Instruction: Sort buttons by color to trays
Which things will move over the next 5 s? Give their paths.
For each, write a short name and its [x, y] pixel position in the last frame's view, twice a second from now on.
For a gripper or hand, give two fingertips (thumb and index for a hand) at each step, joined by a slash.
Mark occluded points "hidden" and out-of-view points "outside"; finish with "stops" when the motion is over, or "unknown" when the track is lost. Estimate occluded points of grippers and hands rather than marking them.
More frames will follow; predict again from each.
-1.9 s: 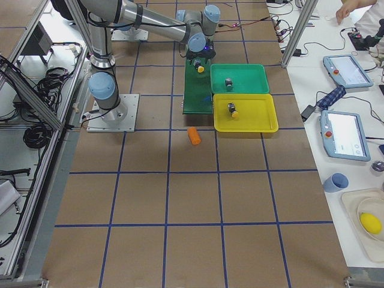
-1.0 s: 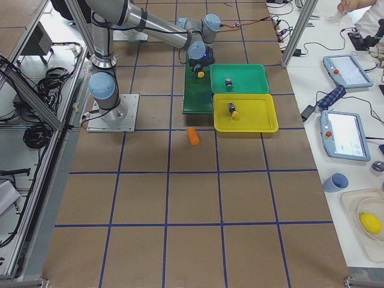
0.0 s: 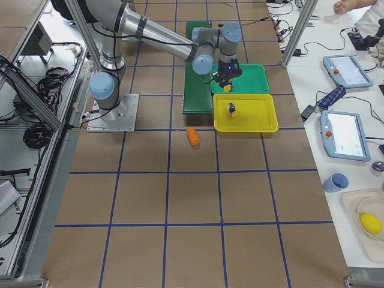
yellow push button: [226, 86] [240, 106] [240, 116] [239, 122] stops
green push button: hidden [199, 58] [199, 59] [199, 61] [199, 63] [199, 65] [199, 68] [199, 70] [199, 72] [200, 73] [202, 73]
human hand: [338, 11]/[334, 11] [342, 15]/[336, 16] [344, 15]/[339, 17] [344, 15]/[340, 18] [341, 16]/[338, 20] [338, 17]/[335, 22] [338, 14]/[335, 18] [341, 13]/[337, 15] [344, 12]/[341, 15] [344, 14]/[341, 18] [343, 16]/[340, 22]
robot's right gripper: [227, 85]/[221, 87] [240, 104]/[235, 107] [241, 113]/[235, 117] [241, 105]/[228, 113] [218, 80]/[203, 86] [204, 68]/[188, 72] [209, 67]/[193, 70] [208, 69]/[193, 71] [206, 73]/[192, 74] [204, 75]/[190, 76] [204, 75]/[199, 76]

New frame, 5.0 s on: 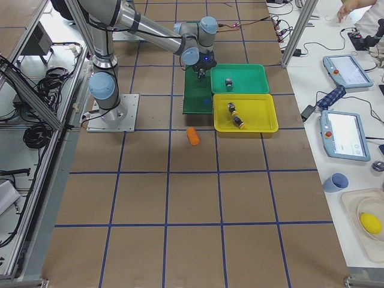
green push button: [201, 73] [216, 72] [230, 72] [234, 71] stops
orange cylinder with white text: hidden hidden [197, 64] [197, 65] [197, 67] [197, 68] [197, 70] [197, 72] [197, 74] [197, 76] [197, 78]
human hand: [343, 16]/[340, 22] [341, 18]/[338, 24] [339, 19]/[337, 25] [339, 18]/[337, 23] [340, 16]/[337, 21] [340, 16]/[338, 20] [341, 16]/[338, 20] [340, 17]/[337, 21] [340, 15]/[337, 20] [341, 13]/[337, 15] [341, 12]/[336, 14]
robot's right gripper: [204, 75]/[199, 76] [223, 70]/[217, 71] [237, 73]/[232, 75] [237, 70]/[229, 73] [240, 61]/[226, 68] [223, 52]/[210, 61] [208, 44]/[200, 55] [201, 43]/[202, 54] [200, 41]/[202, 53] [199, 40]/[201, 53] [198, 38]/[200, 51]

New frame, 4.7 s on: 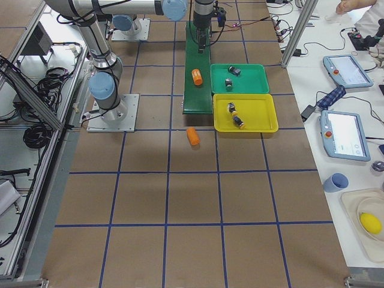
orange cylinder with white text: [197, 77] [197, 79] [197, 81] [197, 83] [197, 85] [197, 87] [197, 89] [197, 92] [197, 94] [197, 97] [197, 99]
human hand: [341, 12]/[337, 13] [340, 13]/[336, 15] [340, 14]/[336, 16] [340, 14]/[336, 17] [339, 15]/[335, 19] [338, 16]/[334, 20] stops
robot's right gripper: [199, 40]/[201, 53] [198, 37]/[199, 50] [197, 37]/[199, 50] [197, 37]/[199, 50] [197, 37]/[199, 50] [197, 37]/[199, 49] [200, 36]/[202, 48] [199, 35]/[201, 48] [195, 36]/[196, 48] stops

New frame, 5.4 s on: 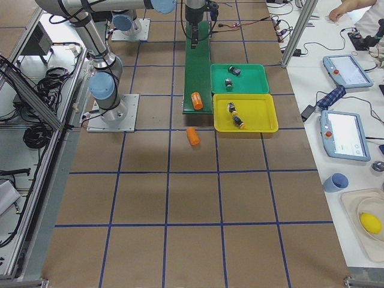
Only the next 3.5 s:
orange cylinder with white text: [197, 101] [197, 103] [197, 106] [197, 113] [199, 123] [202, 129] [206, 135] [206, 135]

